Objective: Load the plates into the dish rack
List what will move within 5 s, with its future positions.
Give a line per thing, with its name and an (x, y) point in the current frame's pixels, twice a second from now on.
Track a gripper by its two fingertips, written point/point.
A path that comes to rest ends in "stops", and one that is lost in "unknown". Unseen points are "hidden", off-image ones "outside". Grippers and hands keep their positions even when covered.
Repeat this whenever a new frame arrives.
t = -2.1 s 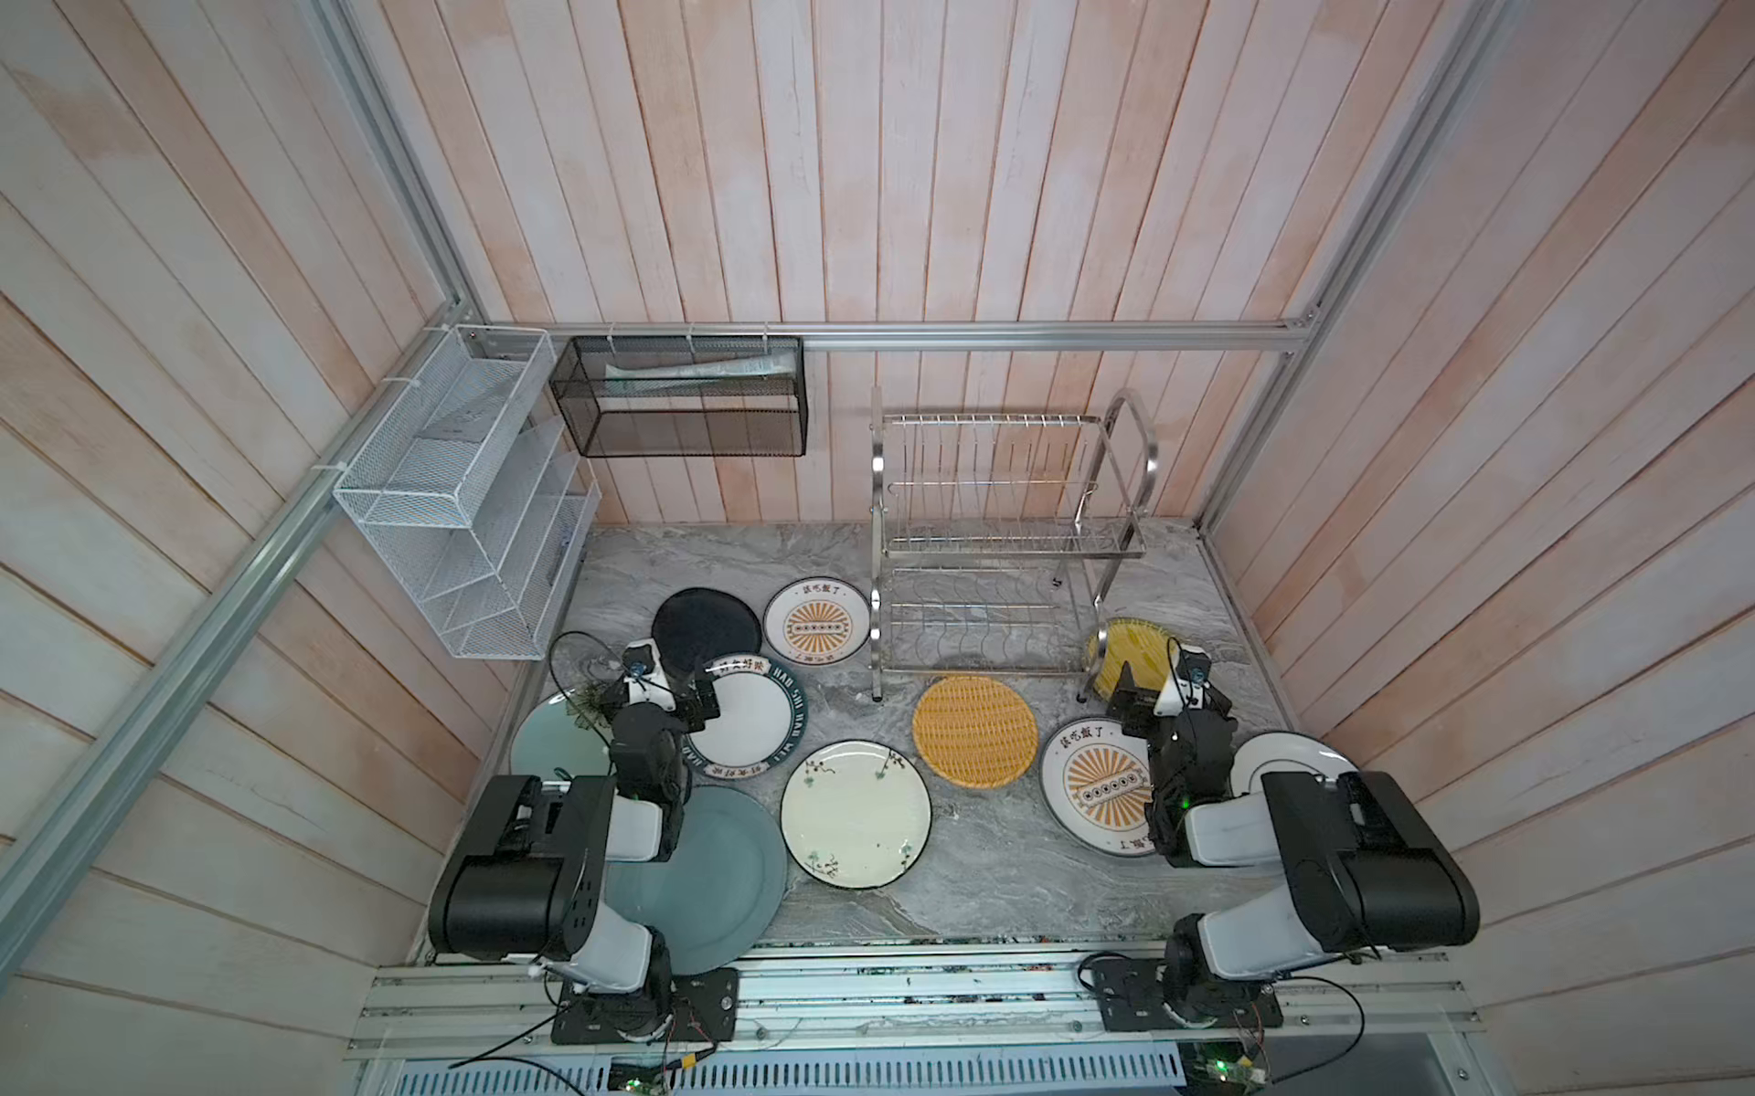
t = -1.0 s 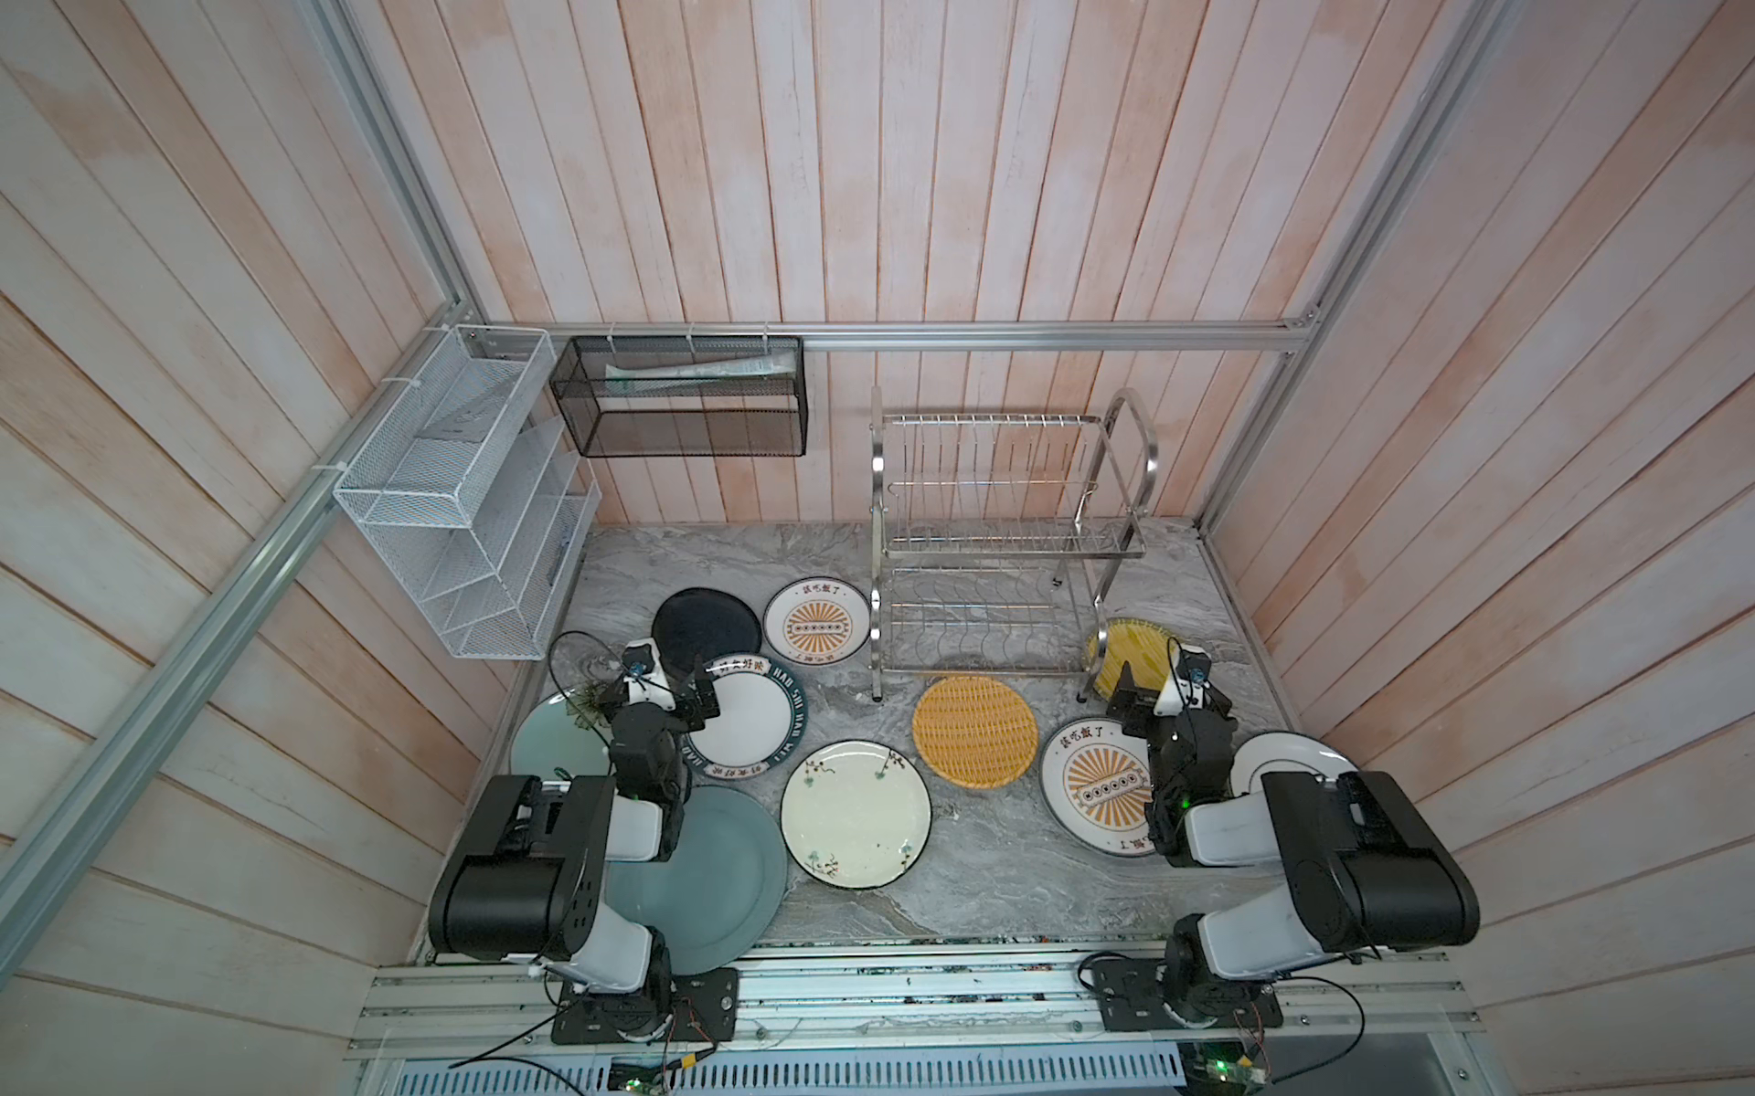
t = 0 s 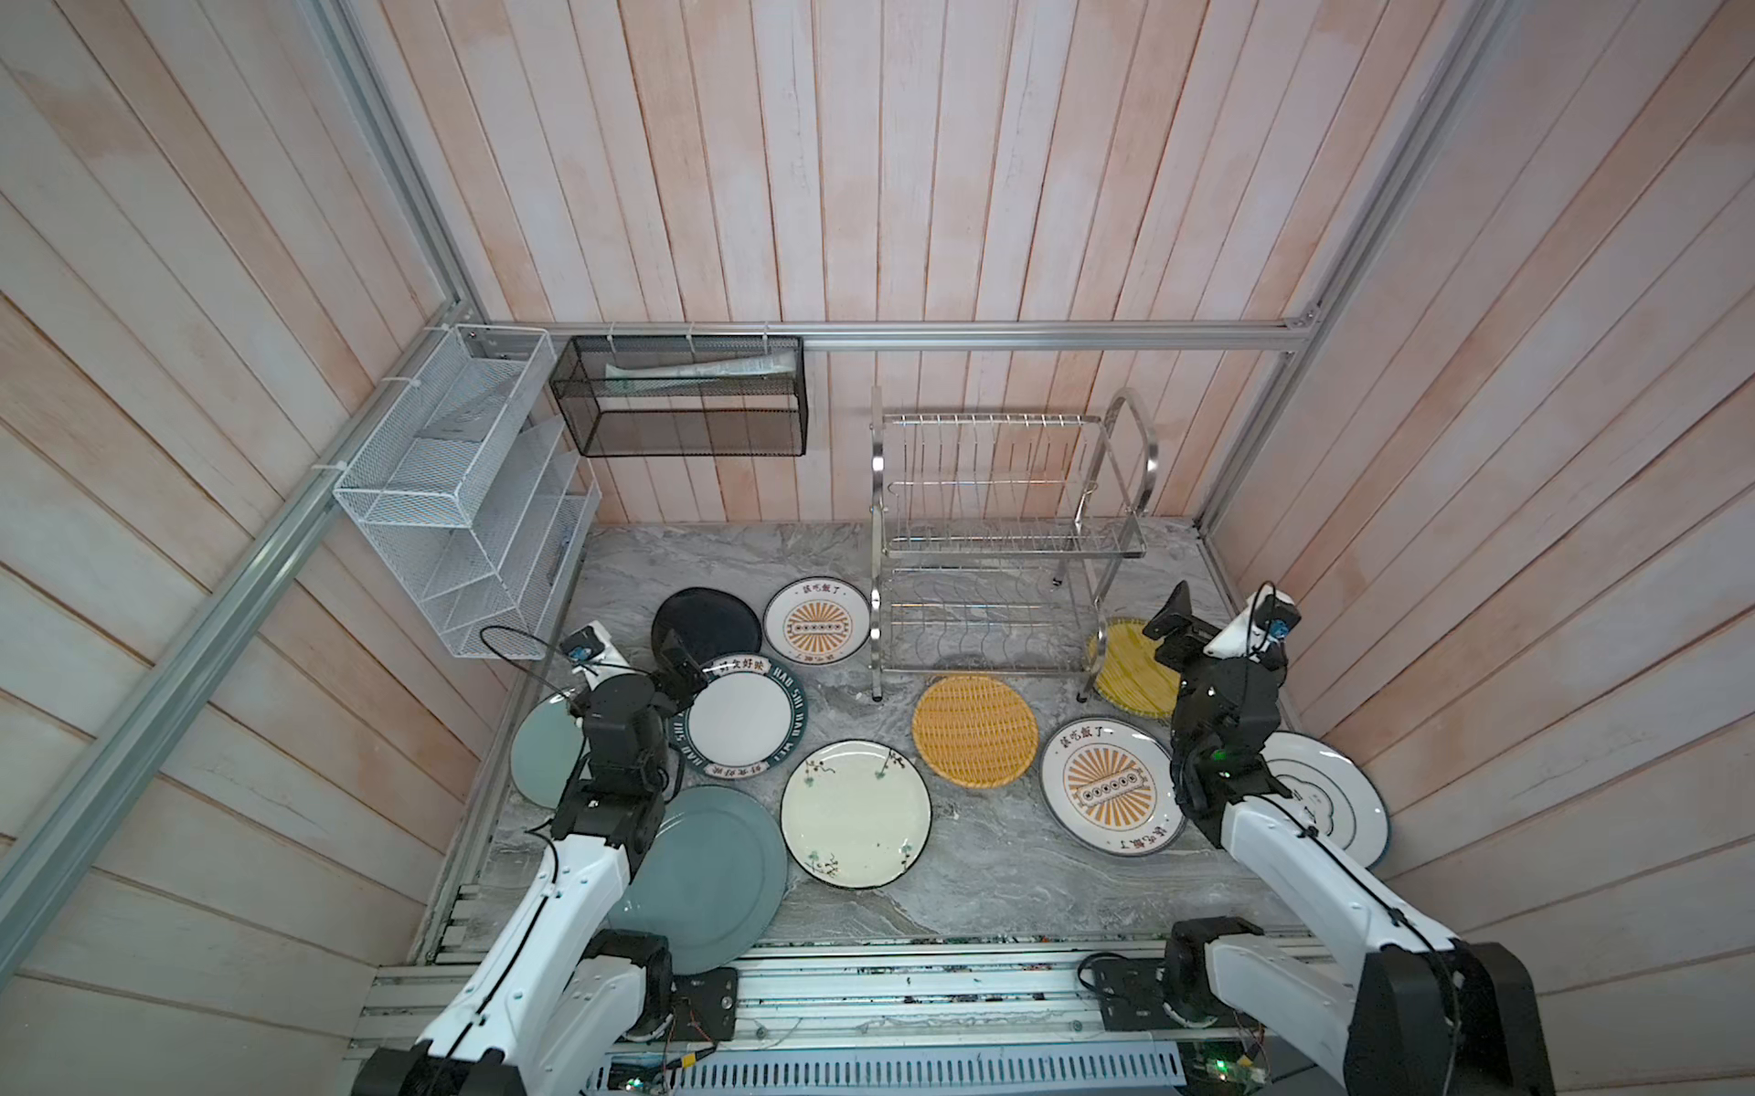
white plate with green lettered rim: (738, 715) (738, 715) (738, 715) (738, 715) (738, 715) (744, 714) (756, 707) (760, 693) (789, 682) (866, 693) (889, 693)
left gripper: (639, 644)/(675, 633) (675, 697)/(696, 719) (681, 713)/(696, 736) (699, 721)/(703, 740) (707, 721)/(705, 739) (705, 722)/(703, 736) (703, 719)/(700, 730) (705, 710)/(702, 721) (729, 699)/(726, 710) (799, 700)/(796, 711) (824, 696)/(821, 707)
right gripper: (1182, 584)/(1217, 603) (1126, 608)/(1118, 664) (1006, 680)/(1038, 741) (991, 689)/(1028, 752) (989, 693)/(1027, 756) (986, 697)/(1026, 760) (985, 698)/(1026, 761) (987, 696)/(1026, 759) (985, 683)/(1021, 745) (956, 687)/(990, 741) (962, 686)/(980, 724)

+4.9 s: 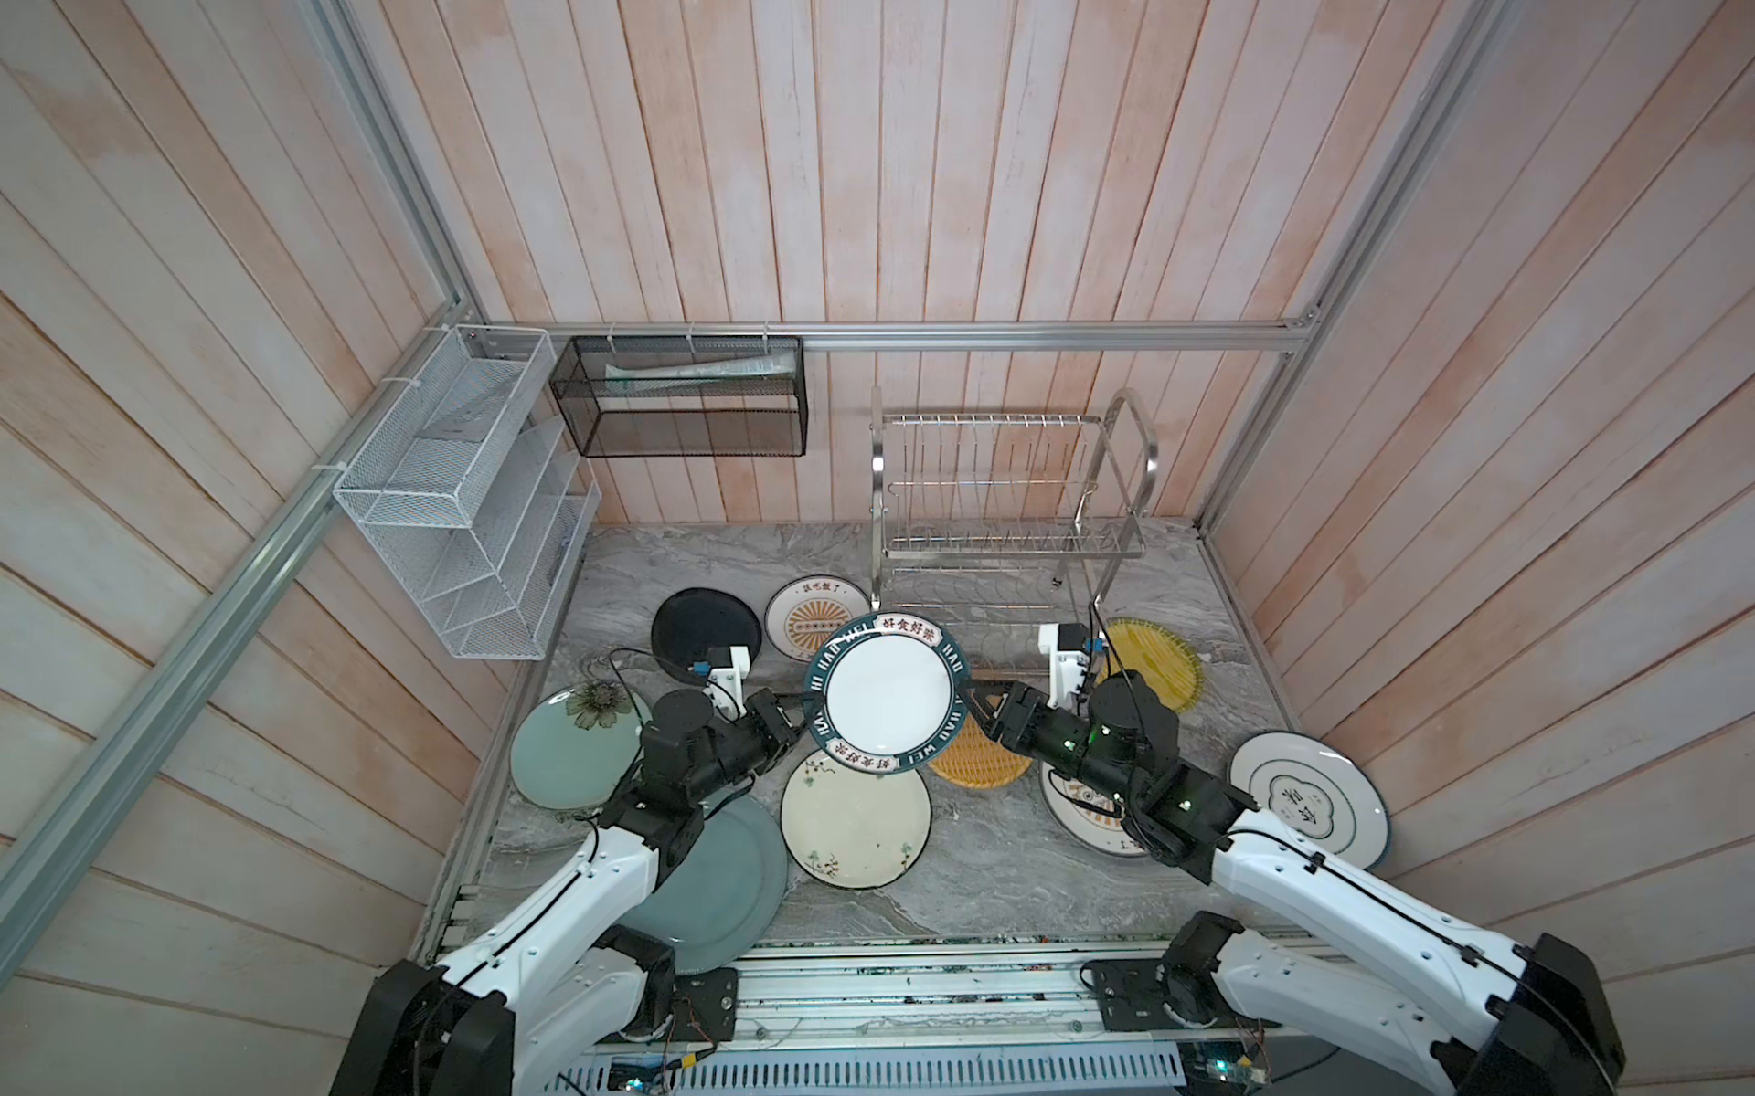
white plate with green lettered rim: (888, 693) (893, 693) (897, 695) (910, 702) (938, 661) (999, 578) (1084, 473) (1157, 389) (1122, 414) (1113, 427) (1109, 446)
left gripper: (823, 696)/(820, 707) (827, 696)/(824, 707) (831, 694)/(827, 710) (832, 683)/(830, 704) (816, 674)/(814, 696) (790, 672)/(801, 693) (758, 673)/(793, 691) (735, 674)/(790, 690) stops
right gripper: (962, 685)/(982, 726) (960, 692)/(973, 717) (961, 696)/(971, 714) (973, 707)/(981, 719) (1012, 667)/(1018, 679) (1055, 594)/(1061, 607) (1100, 506)/(1107, 518) (1138, 433)/(1146, 444) (1108, 447)/(1116, 455) (1100, 452)/(1108, 460) (1093, 468)/(1101, 476)

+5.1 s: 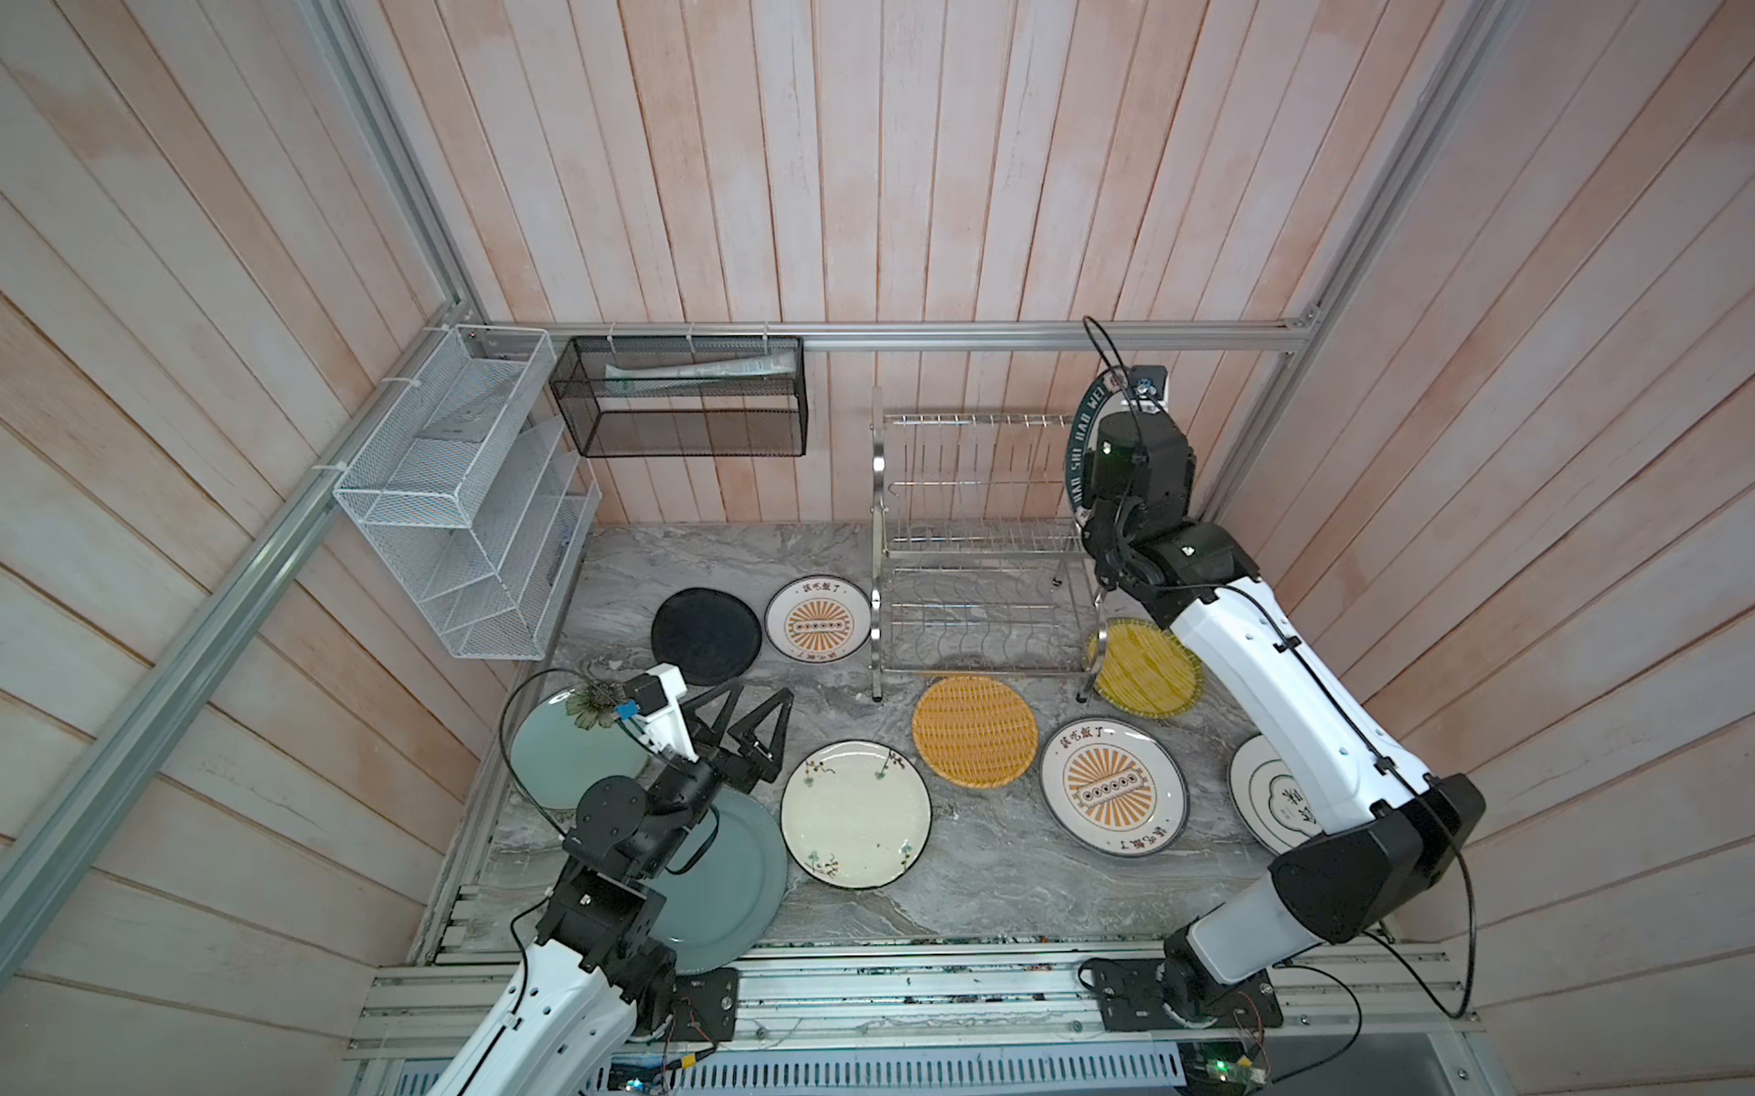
left gripper: (738, 682)/(790, 690) (738, 683)/(790, 690) (740, 685)/(790, 690) (740, 685)/(789, 690) (738, 688)/(787, 690) (732, 699)/(784, 693) (764, 689)/(769, 717) (721, 662)/(732, 689) (686, 630)/(699, 658) (677, 611)/(688, 638) (675, 599)/(690, 631)
right gripper: (1091, 471)/(1100, 479) (1091, 471)/(1101, 479) (1091, 469)/(1105, 477) (1093, 456)/(1113, 475) (1105, 427)/(1113, 485) (1130, 488)/(1122, 556) (1063, 605)/(1084, 674) (1019, 669)/(1048, 731) (1007, 686)/(1040, 746) (998, 690)/(1034, 751) (993, 696)/(1031, 755)

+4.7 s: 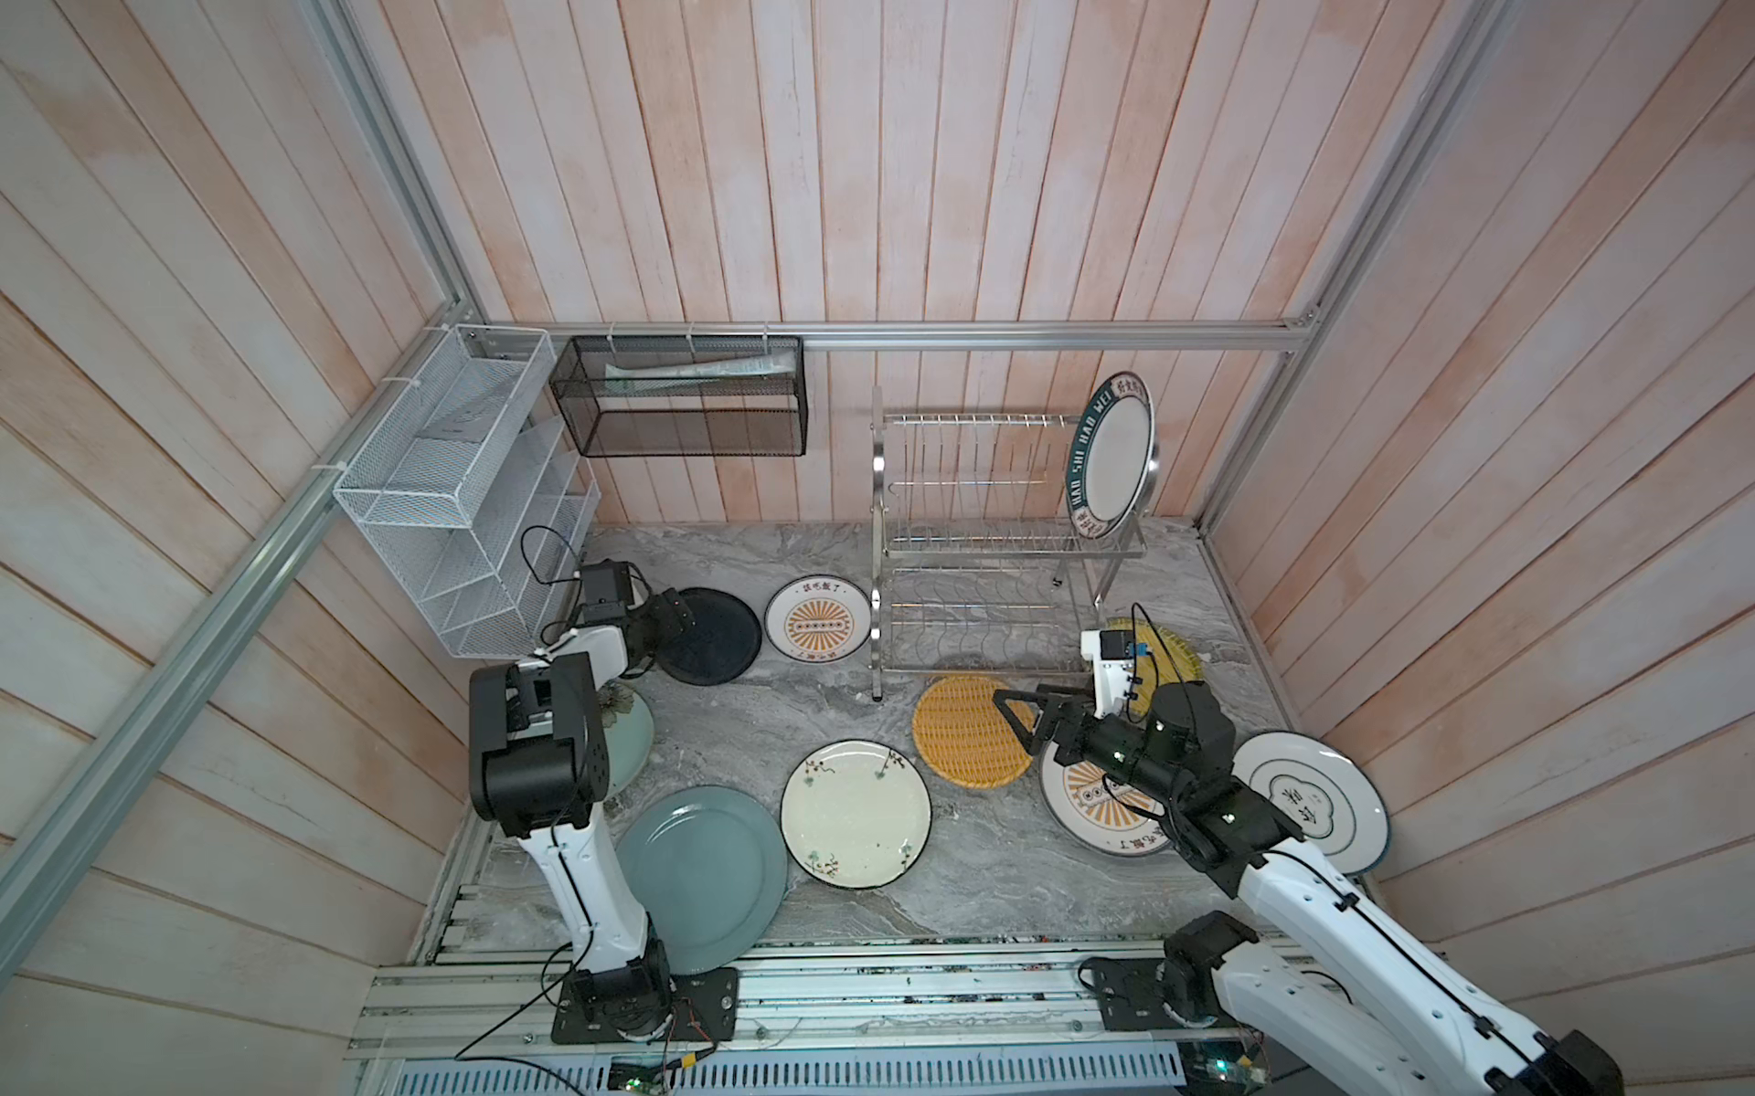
black plate: (707, 636) (712, 634) (716, 631) (723, 629) (733, 627) (740, 627) (745, 633) (741, 653) (748, 653) (759, 652) (778, 661)
small white plate with orange sunburst: (817, 619) (821, 618) (826, 617) (833, 615) (844, 615) (854, 617) stops
left gripper: (675, 595)/(691, 627) (675, 602)/(690, 634) (675, 609)/(689, 640) (676, 617)/(688, 644) (679, 625)/(689, 645) (685, 632)/(693, 647) (691, 647)/(699, 660) (691, 674)/(697, 685) (697, 681)/(702, 692) (706, 684)/(711, 695) (723, 689)/(724, 703)
right gripper: (995, 693)/(1034, 753) (991, 697)/(1030, 756) (987, 702)/(1025, 758) (986, 704)/(1024, 759) (989, 705)/(1028, 761) (993, 707)/(1032, 765) (996, 707)/(1034, 767) (998, 707)/(1034, 765) (985, 710)/(1022, 766) (954, 700)/(993, 753) (881, 656)/(919, 699)

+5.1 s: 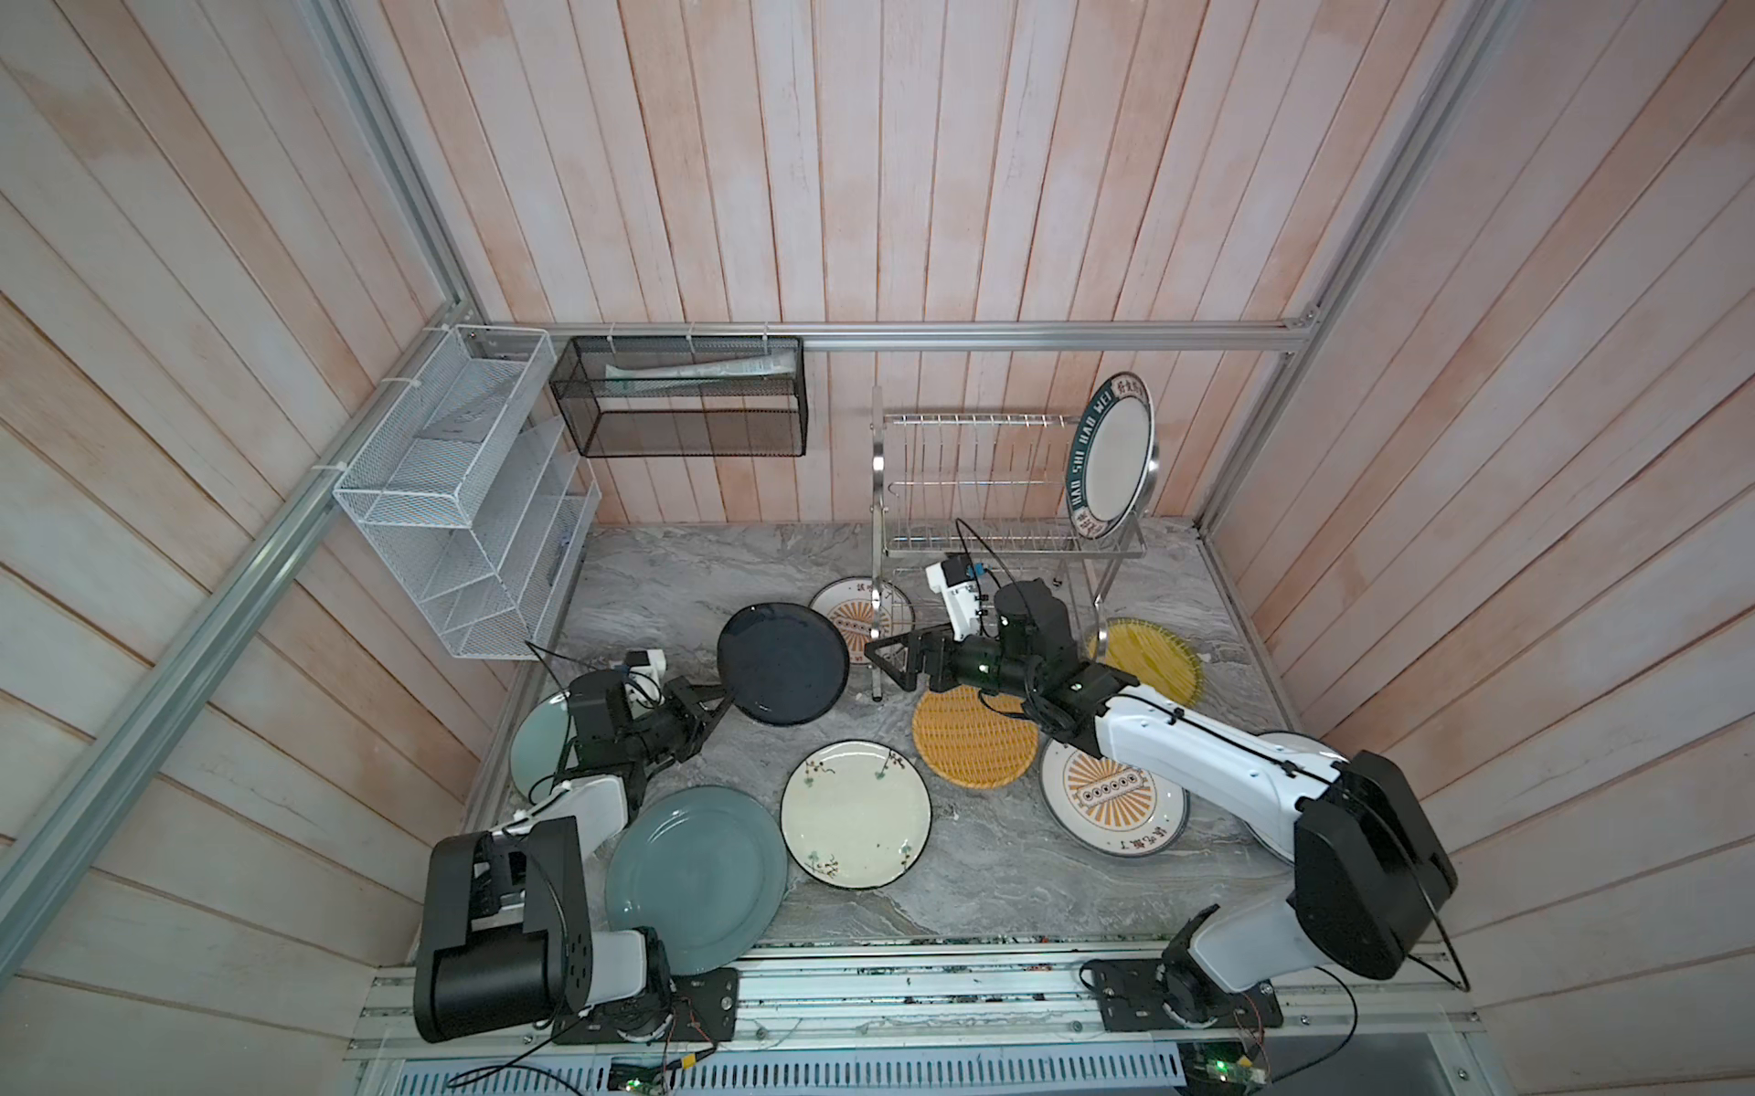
black plate: (782, 663) (802, 661) (819, 665) (827, 669) (843, 662) (887, 647) (954, 599) (1023, 540) (1030, 545) (1050, 493) (1102, 443)
left gripper: (727, 690)/(727, 704) (743, 686)/(743, 700) (758, 685)/(758, 699) (768, 684)/(768, 699) (780, 678)/(779, 694) (811, 667)/(808, 684) (846, 645)/(846, 662) (883, 627)/(886, 644) (912, 644)/(905, 661) (905, 641)/(897, 660) (851, 642)/(845, 661)
right gripper: (867, 647)/(905, 688) (864, 644)/(891, 685) (869, 649)/(885, 677) (878, 652)/(886, 669) (905, 650)/(909, 665) (952, 646)/(955, 662) (1024, 607)/(1027, 623) (1111, 537)/(1113, 556) (1103, 530)/(1106, 549) (1113, 479)/(1116, 496) (1131, 448)/(1135, 464)

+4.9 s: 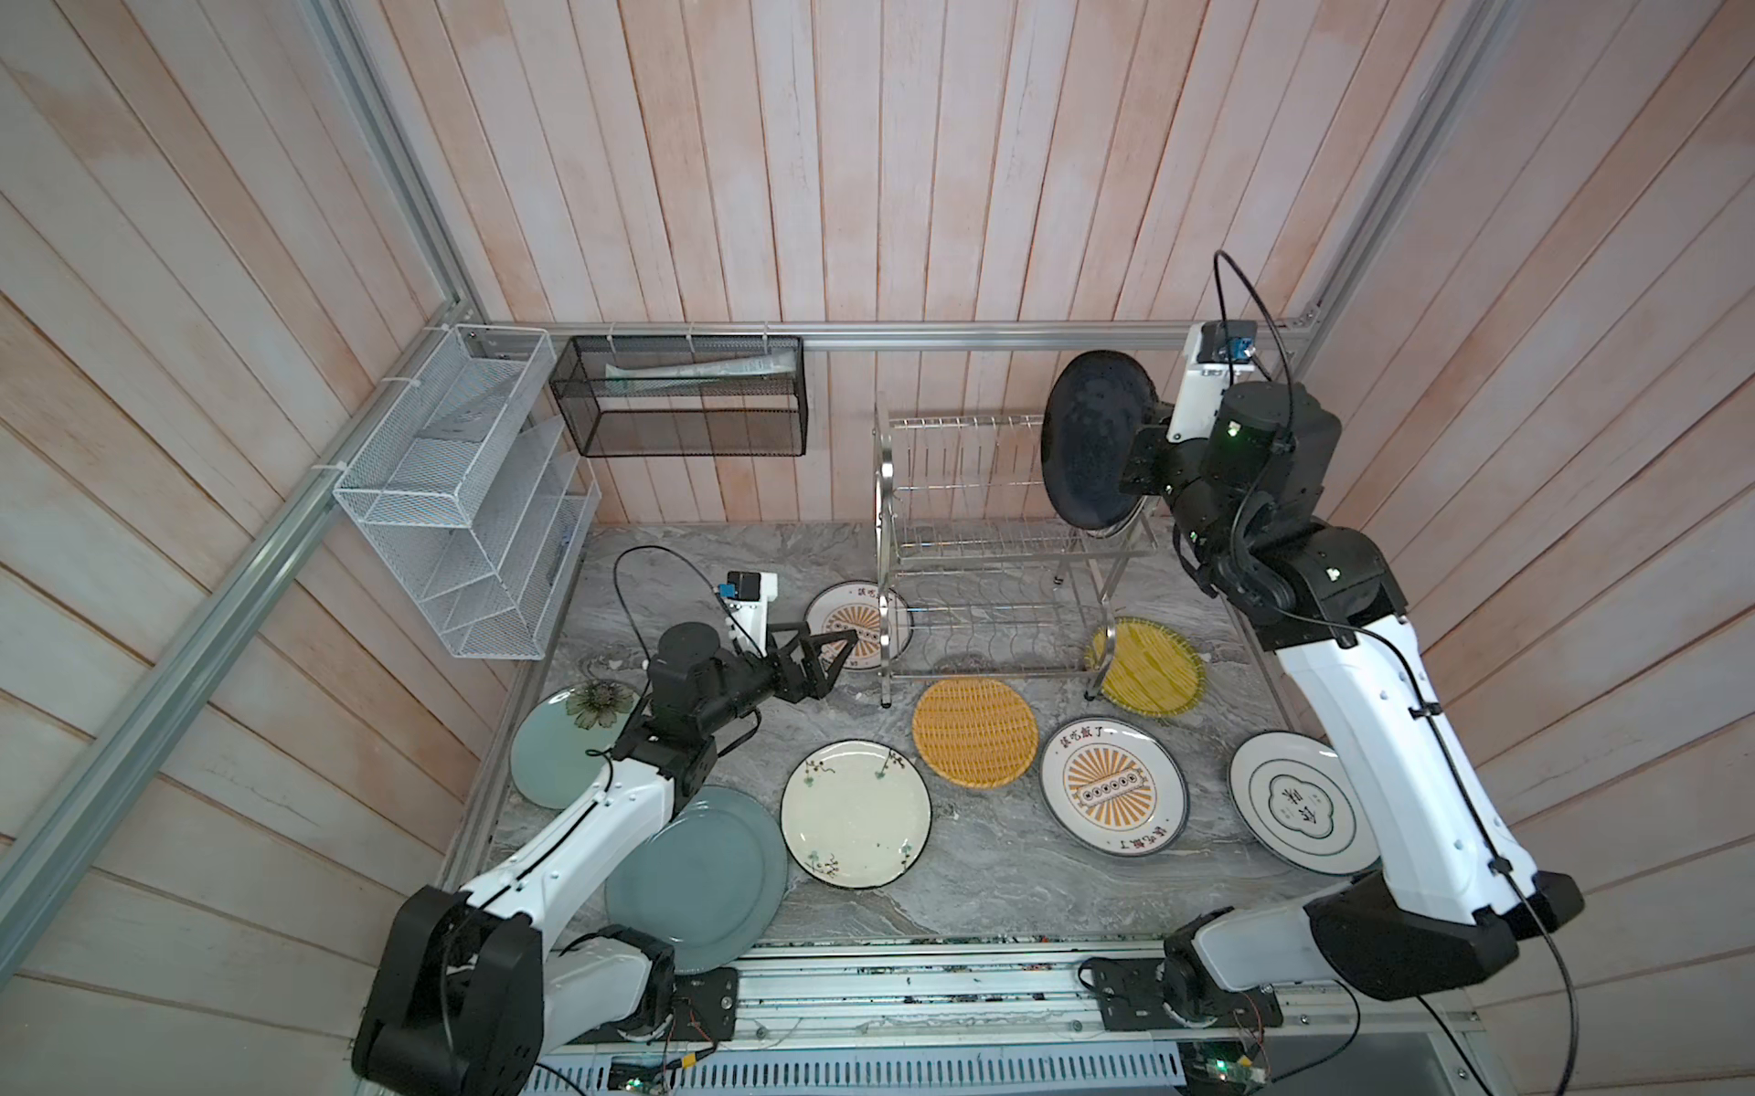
left gripper: (853, 633)/(847, 652) (842, 680)/(834, 699) (822, 683)/(838, 697) (806, 685)/(842, 695) (806, 684)/(842, 693) (806, 682)/(845, 693) (806, 682)/(845, 692) (806, 682)/(845, 690) (806, 682)/(845, 690) (803, 684)/(839, 687) (797, 684)/(830, 683)
right gripper: (1138, 447)/(1141, 463) (1105, 452)/(1113, 466) (1102, 454)/(1110, 467) (1099, 455)/(1107, 469) (1094, 458)/(1102, 471) (1091, 460)/(1099, 473) (1089, 469)/(1097, 482) (1091, 459)/(1102, 489) (1094, 449)/(1105, 490) (1126, 417)/(1125, 477) (1148, 416)/(1139, 490)

